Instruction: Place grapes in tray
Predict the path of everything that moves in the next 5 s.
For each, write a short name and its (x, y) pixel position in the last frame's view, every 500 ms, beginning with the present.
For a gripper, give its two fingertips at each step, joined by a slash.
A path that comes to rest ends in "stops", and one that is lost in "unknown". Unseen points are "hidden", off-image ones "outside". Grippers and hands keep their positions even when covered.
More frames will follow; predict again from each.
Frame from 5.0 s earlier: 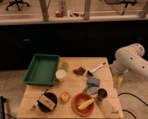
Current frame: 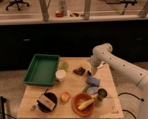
robot's right gripper: (93, 75)/(88, 62) (92, 74)/(87, 62) (92, 74)/(87, 62) (91, 73)/(86, 61) (91, 73)/(86, 61) (89, 74)/(83, 62) (87, 75)/(81, 63) (85, 76)/(79, 66) (82, 74)/(80, 71) (82, 72)/(81, 72) (82, 69)/(82, 68)

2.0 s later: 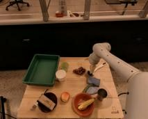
bunch of dark red grapes: (80, 71) (80, 71) (80, 71) (80, 71) (79, 72) (79, 71) (80, 70) (77, 69) (75, 69) (73, 68) (71, 68)
robot's right gripper: (91, 73)/(86, 61) (89, 74)/(83, 62) (87, 75)/(81, 63) (85, 76)/(79, 66) (82, 74)/(80, 71) (82, 72)/(81, 72) (82, 69)/(82, 68) (83, 67)/(83, 66) (83, 63)/(83, 63) (79, 61)/(78, 60) (74, 61)/(74, 60)

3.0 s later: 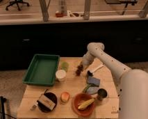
bunch of dark red grapes: (80, 70) (77, 69) (75, 69) (73, 68) (71, 68) (68, 68) (66, 67) (64, 67) (62, 66) (59, 66) (59, 67)
robot's right gripper: (82, 69)/(82, 68) (83, 67)/(83, 66) (83, 63)/(83, 63) (79, 61)/(78, 60) (74, 61)/(74, 60) (71, 61)/(70, 60) (68, 62)/(67, 61) (64, 63)/(63, 63) (62, 64)/(61, 63) (60, 64)/(60, 64) (60, 65)/(59, 65)

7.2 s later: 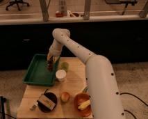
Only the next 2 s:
bunch of dark red grapes: (50, 64) (48, 64) (47, 65) (46, 67) (45, 69)
robot's right gripper: (51, 63)/(51, 63) (50, 63)/(49, 63) (48, 65)/(47, 64) (47, 67)/(46, 66) (47, 69)/(44, 67)

